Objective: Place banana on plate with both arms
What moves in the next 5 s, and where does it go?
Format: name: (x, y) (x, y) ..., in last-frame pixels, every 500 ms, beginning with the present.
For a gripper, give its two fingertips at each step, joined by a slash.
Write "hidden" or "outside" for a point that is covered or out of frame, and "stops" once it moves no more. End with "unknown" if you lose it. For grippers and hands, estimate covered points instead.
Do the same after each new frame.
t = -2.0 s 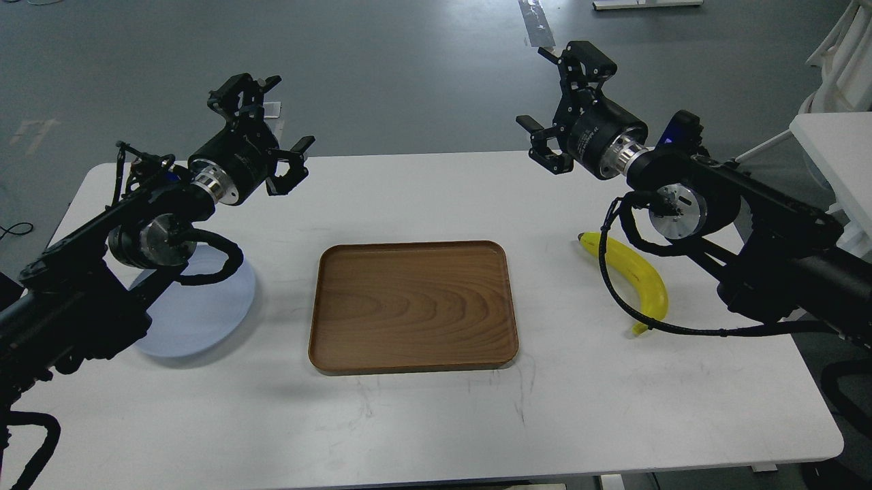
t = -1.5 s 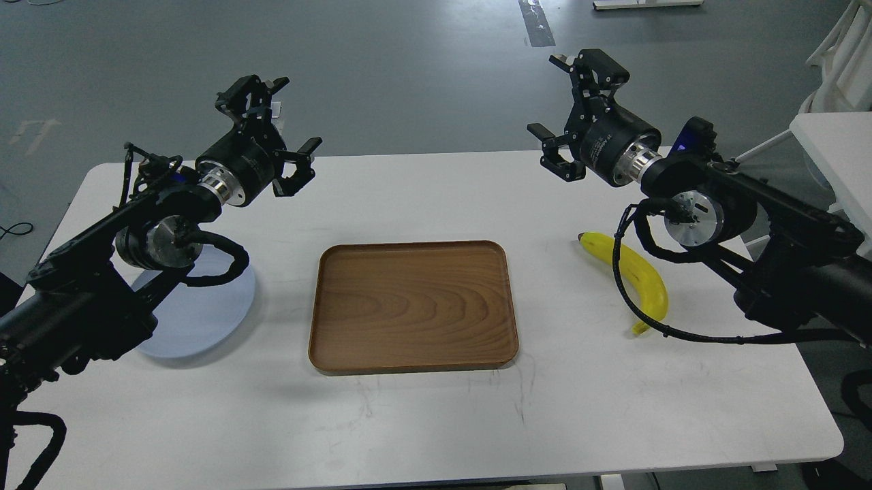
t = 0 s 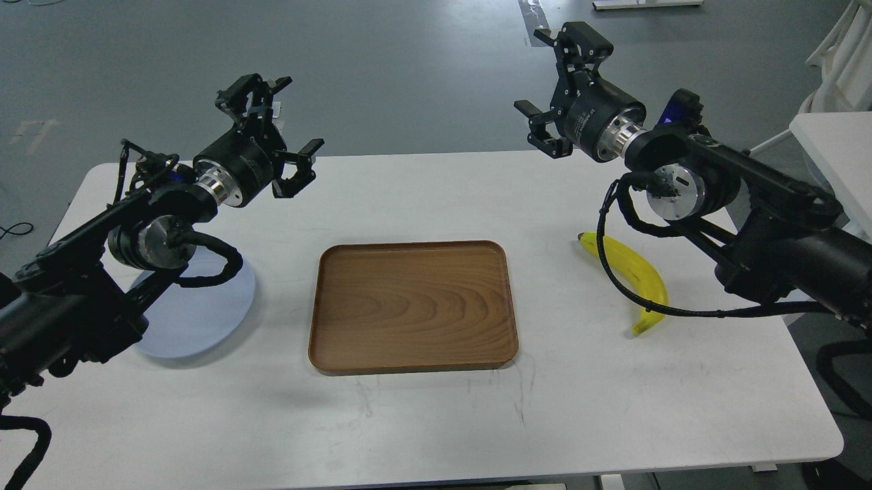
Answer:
light blue plate: (189, 302) (189, 302) (189, 302) (189, 302) (189, 302) (189, 302) (189, 302) (190, 302) (192, 302) (238, 281) (284, 260)
robot's left gripper: (283, 75)/(316, 131) (285, 77)/(317, 133) (308, 80)/(299, 126) (273, 133)/(234, 148) (256, 201)/(212, 203) (193, 254)/(145, 255) (155, 279)/(107, 282) (149, 293)/(101, 299) (136, 313)/(125, 315) (125, 307)/(125, 307) (170, 249)/(170, 249)
robot's right gripper: (538, 34)/(518, 99) (535, 37)/(515, 102) (536, 44)/(518, 108) (541, 47)/(523, 110) (577, 52)/(554, 114) (589, 39)/(563, 102) (566, 25)/(542, 89) (569, 22)/(545, 87) stops

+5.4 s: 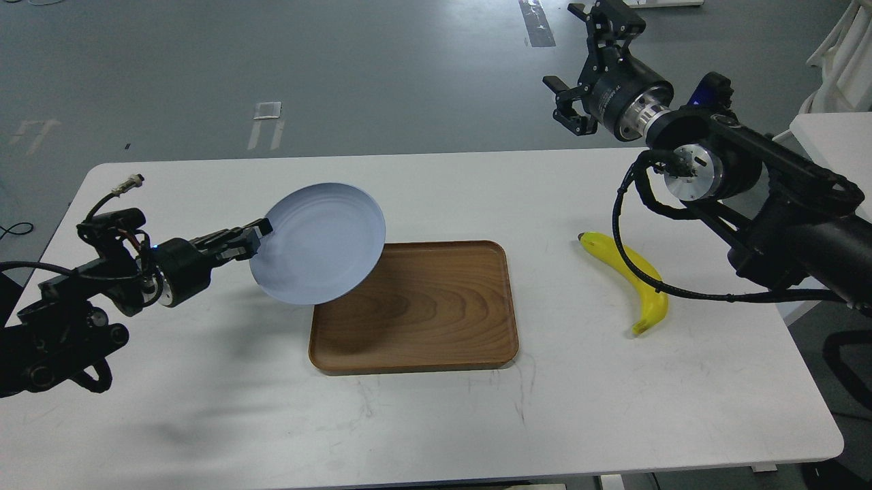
light blue plate: (319, 244) (391, 270) (409, 295) (425, 305) stops
robot's left gripper: (274, 221)/(274, 221) (356, 243)/(356, 243) (365, 268)/(365, 268) (394, 266)/(365, 262) (378, 113)/(347, 128) (347, 45)/(356, 107) (343, 61)/(358, 122) (326, 66)/(342, 126) (329, 68)/(344, 128) (324, 71)/(340, 129) (321, 75)/(336, 133)
robot's right gripper: (574, 5)/(549, 72) outside/(549, 17) outside/(560, 24) outside/(562, 28) outside/(569, 39) (583, 67)/(605, 106) (605, 190)/(644, 193) (633, 243)/(677, 234) (643, 258)/(687, 249) (631, 268)/(672, 260) (625, 276)/(652, 270)

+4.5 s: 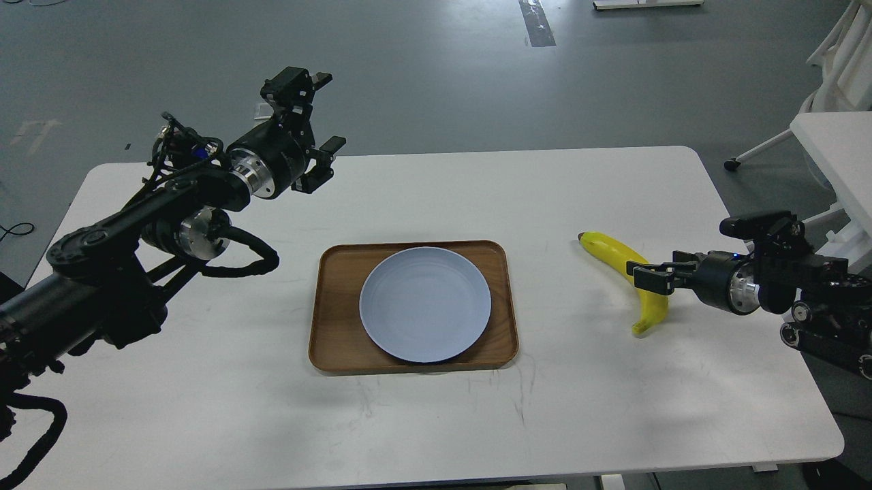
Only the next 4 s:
yellow banana: (634, 276) (634, 276) (625, 271) (549, 227) (498, 247) (470, 268) (450, 288) (448, 299) (448, 299)
robot's left gripper: (323, 70)/(339, 129) (321, 75)/(336, 133) (321, 77)/(335, 135) (323, 78)/(337, 135) (321, 79)/(334, 136) (311, 86)/(324, 143) (311, 86)/(324, 142) (306, 80)/(322, 137) (283, 83)/(310, 138)
robot's right gripper: (631, 268)/(672, 260) (625, 276)/(647, 272) (630, 275)/(630, 275) (566, 218)/(566, 218) (473, 266)/(473, 266) (451, 283)/(471, 272) (449, 279)/(486, 264) (467, 109)/(490, 146) (564, 68)/(543, 129)

